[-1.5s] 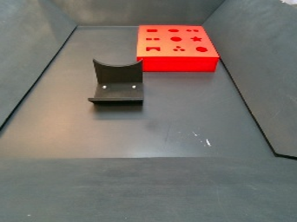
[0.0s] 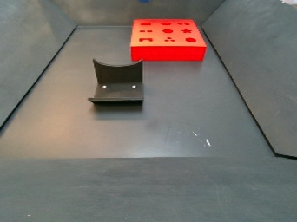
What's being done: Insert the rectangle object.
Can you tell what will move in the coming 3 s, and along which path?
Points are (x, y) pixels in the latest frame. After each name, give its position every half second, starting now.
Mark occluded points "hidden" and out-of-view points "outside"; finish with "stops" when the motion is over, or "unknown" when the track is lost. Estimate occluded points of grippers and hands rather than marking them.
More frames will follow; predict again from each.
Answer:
blue rectangular peg: (144, 1) (142, 2) (140, 3) (141, 8) (145, 11) (148, 12) (149, 12)

